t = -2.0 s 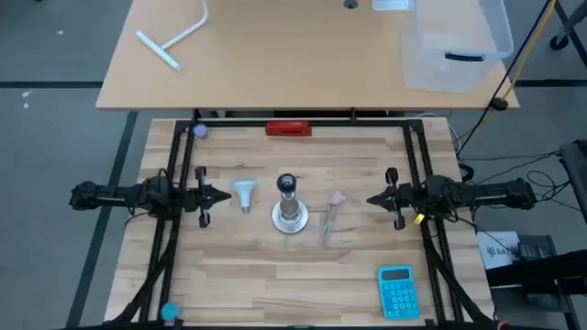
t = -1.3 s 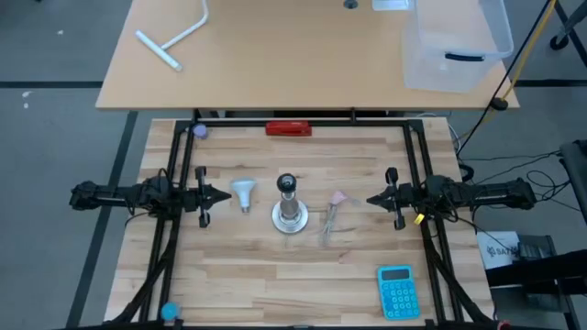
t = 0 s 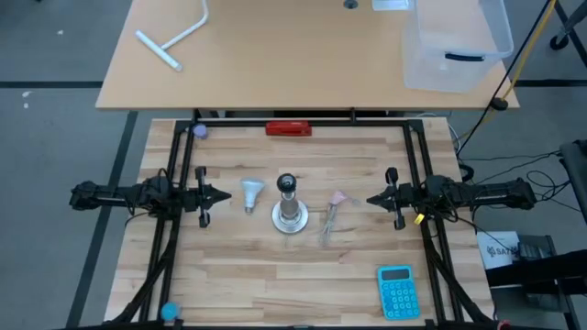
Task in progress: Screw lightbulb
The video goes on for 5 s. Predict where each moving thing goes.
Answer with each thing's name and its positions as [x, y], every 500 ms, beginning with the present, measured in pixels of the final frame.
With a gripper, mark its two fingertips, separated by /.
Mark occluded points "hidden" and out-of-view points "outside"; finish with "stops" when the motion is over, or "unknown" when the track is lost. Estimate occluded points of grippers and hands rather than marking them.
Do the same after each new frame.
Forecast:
robot's left gripper: [233, 197]/[233, 198] [211, 215]/[211, 215] [179, 219]/[179, 219] [222, 158]/[222, 158] [240, 164]/[240, 164] [267, 181]/[267, 181] [248, 179]/[248, 179] [240, 200]/[245, 203] [236, 205]/[246, 208] [245, 200]/[255, 203] [243, 193]/[254, 195]
robot's right gripper: [366, 201]/[366, 201] [366, 201]/[366, 201] [366, 201]/[366, 201] [367, 200]/[367, 200] [396, 176]/[396, 176] [398, 153]/[398, 153] [386, 150]/[386, 150] [380, 151]/[380, 151] stops

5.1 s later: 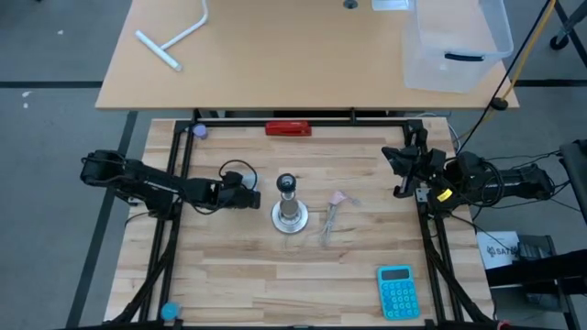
white light bulb: [248, 186] [244, 185] [243, 184] [246, 184] [248, 178] [256, 167] [269, 157] [282, 162] [288, 171] stops
robot's left gripper: [243, 191]/[254, 193] [237, 191]/[248, 193] [237, 189]/[247, 194] [239, 186]/[246, 190] [241, 184]/[248, 187] [246, 160]/[252, 165] [262, 150]/[267, 160] [283, 158]/[287, 171] [294, 170]/[298, 182] [293, 166]/[297, 178] [292, 164]/[297, 176]

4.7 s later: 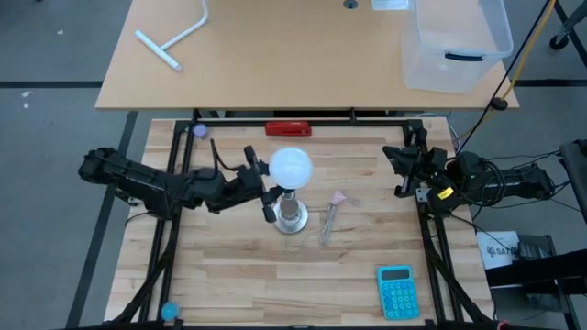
robot's right gripper: [382, 148]/[382, 148] [382, 148]/[382, 148] [382, 148]/[382, 148] [384, 148]/[384, 148] [384, 147]/[384, 147] [344, 160]/[344, 160] [320, 165]/[320, 165] [298, 164]/[298, 164] [281, 154]/[281, 154] [282, 159]/[282, 159] [284, 163]/[284, 163]

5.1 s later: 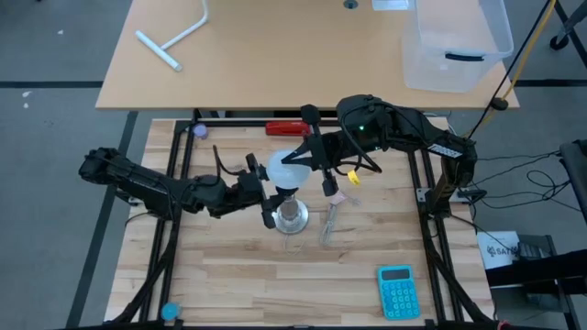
robot's left gripper: [292, 172]/[297, 190] [286, 176]/[292, 195] [283, 171]/[291, 190] [284, 171]/[291, 189] [283, 175]/[290, 194] [280, 170]/[288, 189] [282, 171]/[289, 187] [287, 172]/[294, 187] [286, 172]/[292, 187] [281, 168]/[289, 182] [274, 170]/[282, 184]

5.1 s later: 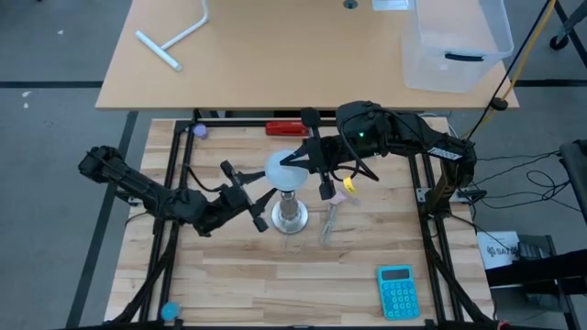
robot's left gripper: [272, 171]/[280, 185] [272, 171]/[282, 184] [276, 182]/[284, 196] [273, 174]/[285, 190] [280, 167]/[294, 190] [283, 169]/[293, 186] [276, 170]/[285, 181] [272, 166]/[281, 176] [269, 176]/[278, 188] [274, 168]/[287, 186] [283, 161]/[296, 181]

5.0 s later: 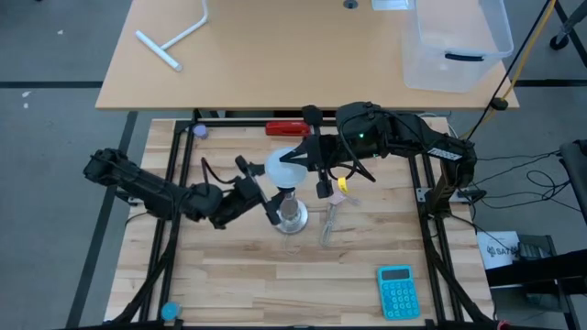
robot's right gripper: [282, 160]/[282, 160] [282, 161]/[282, 161] [282, 159]/[282, 158] [281, 160]/[280, 155] [296, 154]/[295, 141] [306, 152]/[306, 151] [332, 151]/[332, 151] [333, 155]/[333, 155] [313, 157]/[313, 157] [309, 158]/[309, 158] [306, 161]/[306, 161]

